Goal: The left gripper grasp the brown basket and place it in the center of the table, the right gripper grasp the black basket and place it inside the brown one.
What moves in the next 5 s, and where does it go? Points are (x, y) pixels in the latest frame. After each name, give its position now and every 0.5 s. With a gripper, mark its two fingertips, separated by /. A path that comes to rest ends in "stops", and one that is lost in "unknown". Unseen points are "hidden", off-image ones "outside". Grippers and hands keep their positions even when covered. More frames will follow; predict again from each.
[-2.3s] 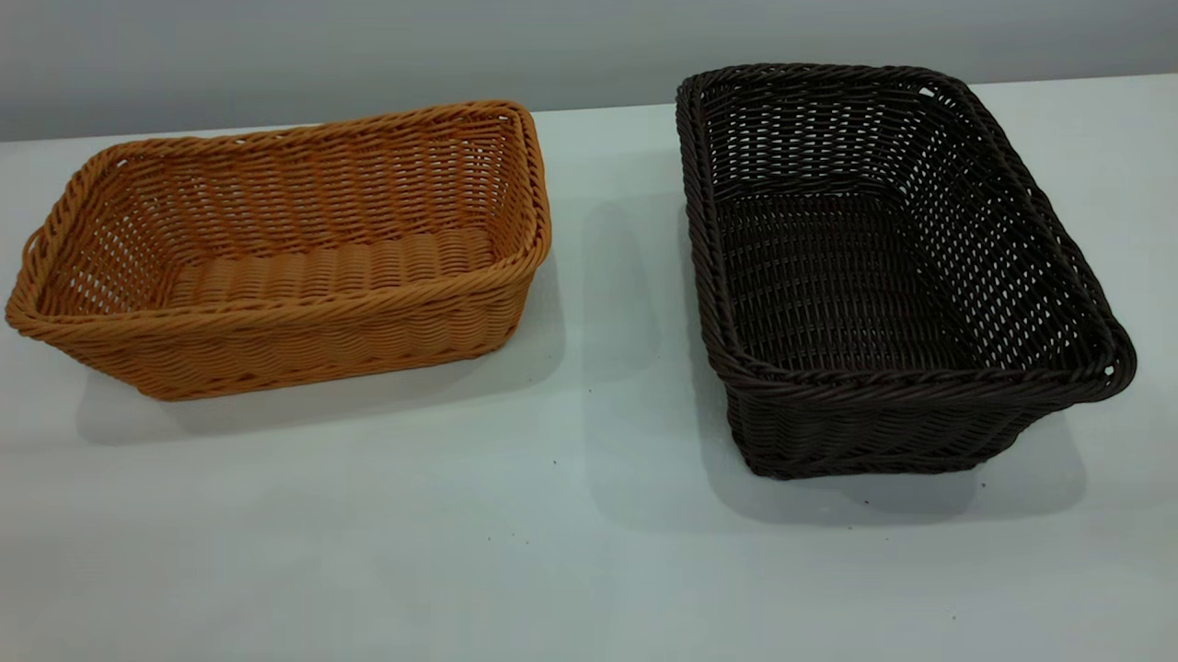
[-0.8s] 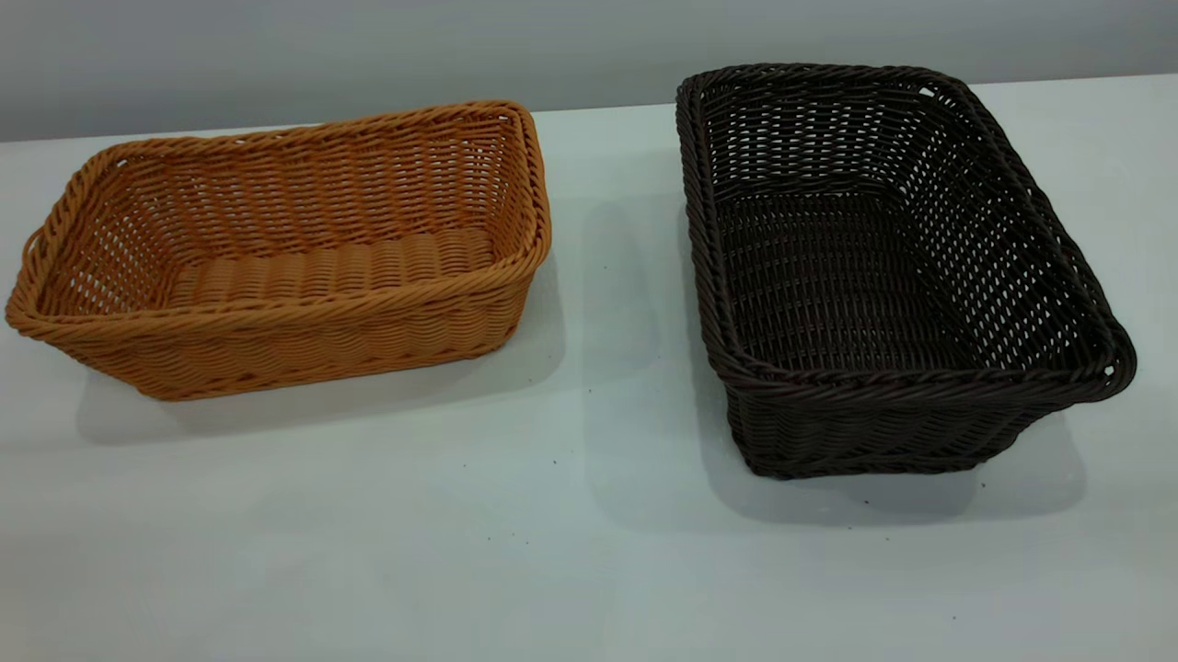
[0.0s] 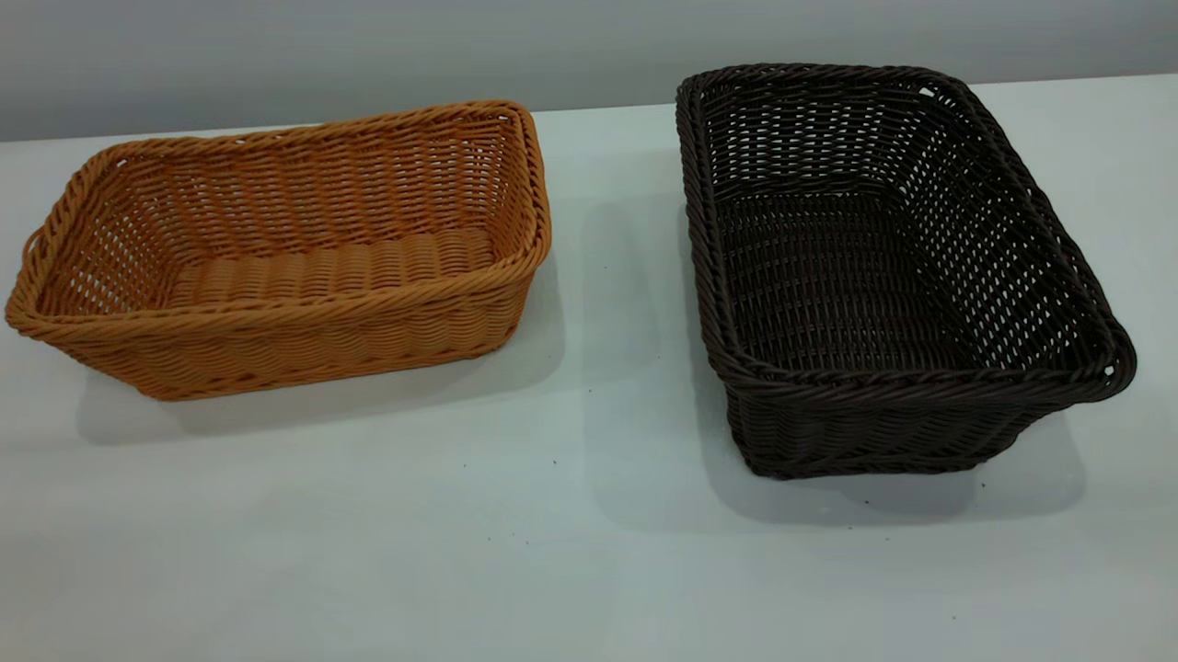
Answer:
robot's left gripper: outside outside outside outside outside outside/(27, 205) (114, 183)/(179, 248) (119, 167)/(185, 233) (122, 171)/(188, 236) (144, 175)/(207, 243) (144, 174)/(207, 243)
robot's right gripper: outside outside outside outside outside outside/(1043, 37) (894, 146)/(942, 240) (880, 304)/(924, 385) (893, 358)/(932, 434) (885, 354)/(918, 427) (874, 355)/(902, 425)

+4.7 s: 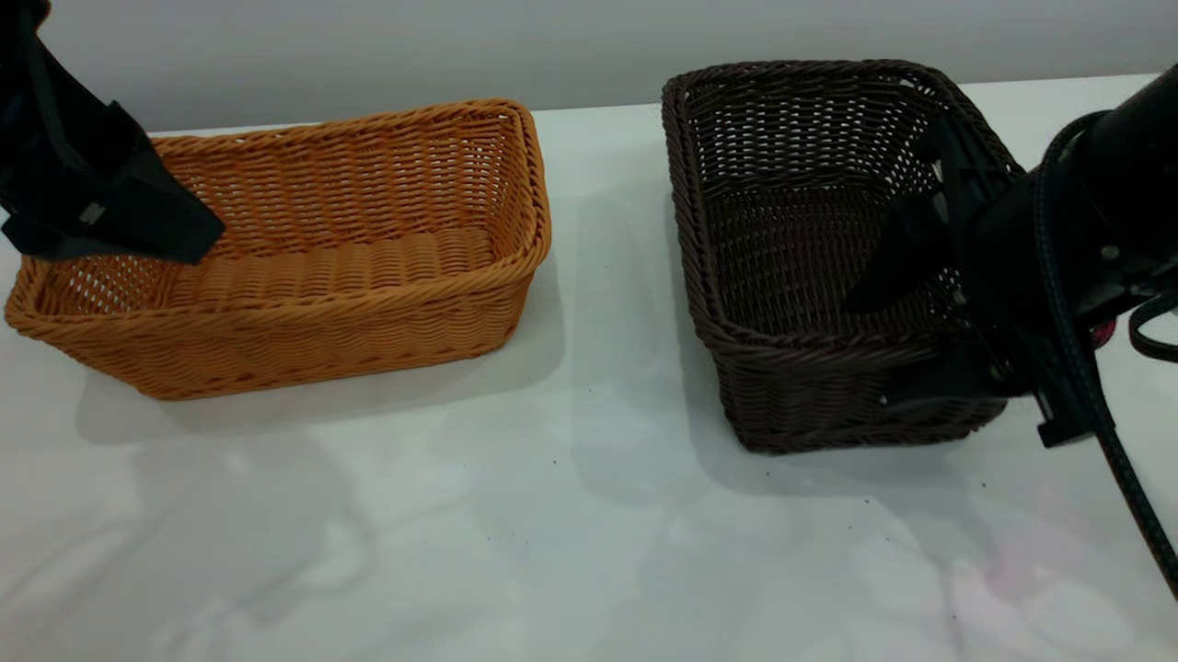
brown wicker basket: (289, 252) (289, 252) (289, 252) (289, 252) (289, 252) (289, 252) (289, 252) (271, 258) (355, 281) (475, 305) (575, 310)
black wicker basket: (865, 256) (868, 256) (869, 256) (870, 241) (872, 217) (868, 205) (826, 142) (861, 94) (826, 42) (809, 13) (790, 9)
robot's left gripper: (144, 174)/(207, 243) (144, 174)/(208, 242) (145, 163)/(210, 231) (173, 241)/(224, 309) (224, 222)/(257, 299) (253, 281)/(271, 357) (279, 308)/(295, 372) (296, 339)/(300, 358) (356, 397)/(355, 410) (486, 451)/(485, 466) (591, 459)/(591, 476)
robot's right gripper: (867, 322)/(897, 393) (882, 370)/(910, 439) (891, 396)/(909, 440) (882, 386)/(901, 429) (904, 319)/(922, 356) (898, 315)/(917, 352) (856, 240)/(874, 275) (907, 208)/(924, 244) (898, 120)/(918, 155) (877, 8)/(897, 44) outside/(899, 5)

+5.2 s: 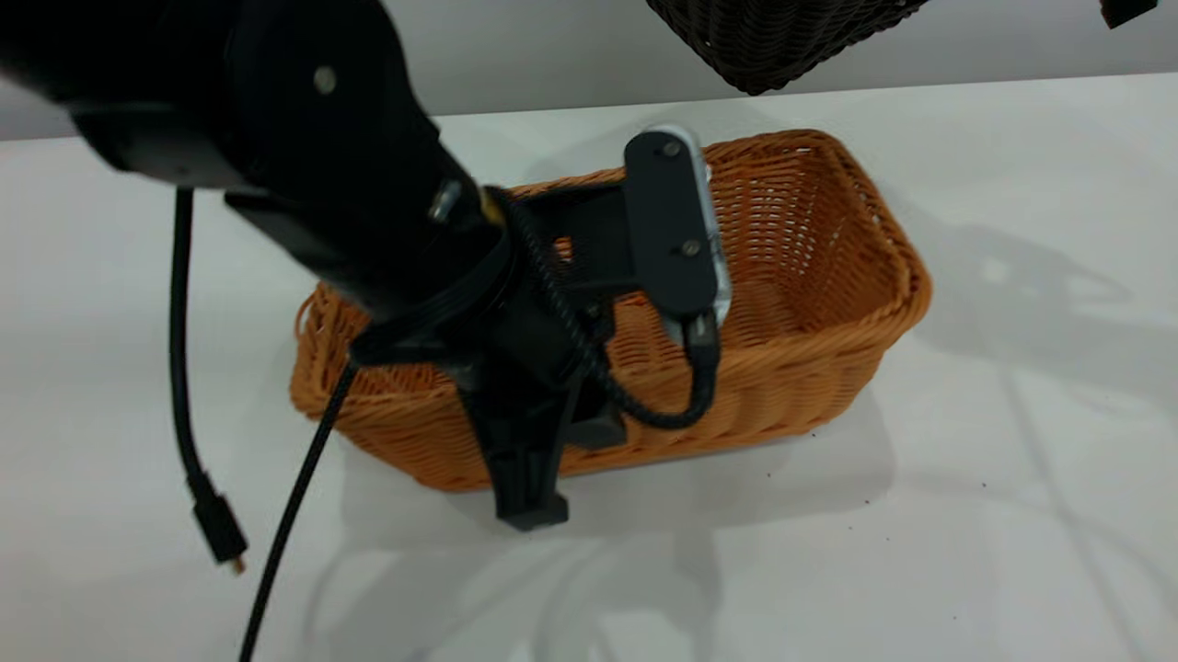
brown wicker basket: (615, 313) (606, 344) (613, 346) stops
black wicker basket: (782, 7) (782, 7) (782, 7) (782, 7) (787, 6) (734, 14) (710, 20) (661, 94) (619, 157) (608, 177) (607, 190)
robot's left gripper: (616, 426)/(617, 442) (598, 466)/(598, 482) (611, 408)/(611, 492) (638, 349)/(644, 441) (650, 289)/(656, 397) outside outside outside stops
robot's right gripper: outside/(899, 5) outside/(898, 3) outside/(896, 5) outside/(896, 0) outside outside/(897, 28) outside/(982, 2) (902, 84)/(935, 89) (872, 135)/(904, 141) (860, 156)/(891, 163) (853, 160)/(883, 167)

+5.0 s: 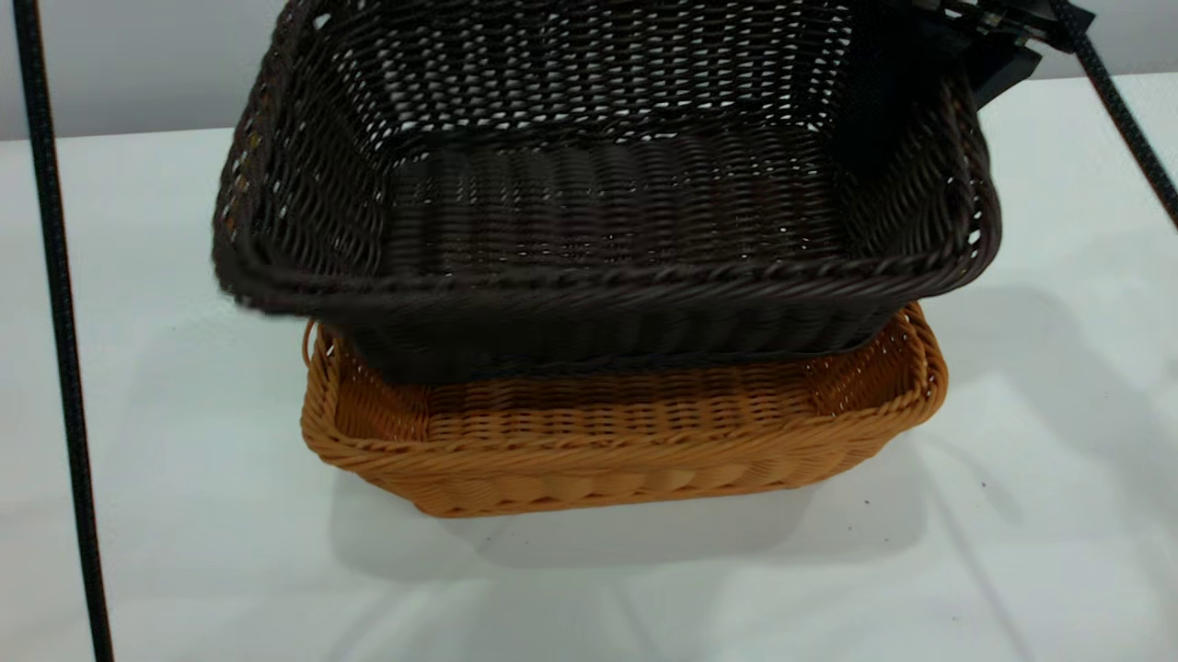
brown wicker basket: (622, 346) (622, 346) (619, 350) (618, 363) stops
black wicker basket: (607, 188) (601, 215) (594, 245) (603, 279) (621, 296) stops
robot's right gripper: (856, 159)/(886, 166) (840, 173)/(870, 178) (836, 219)/(867, 224) (840, 261)/(871, 265) (842, 264)/(885, 268) (825, 222)/(894, 228) (816, 116)/(887, 122) outside outside outside outside

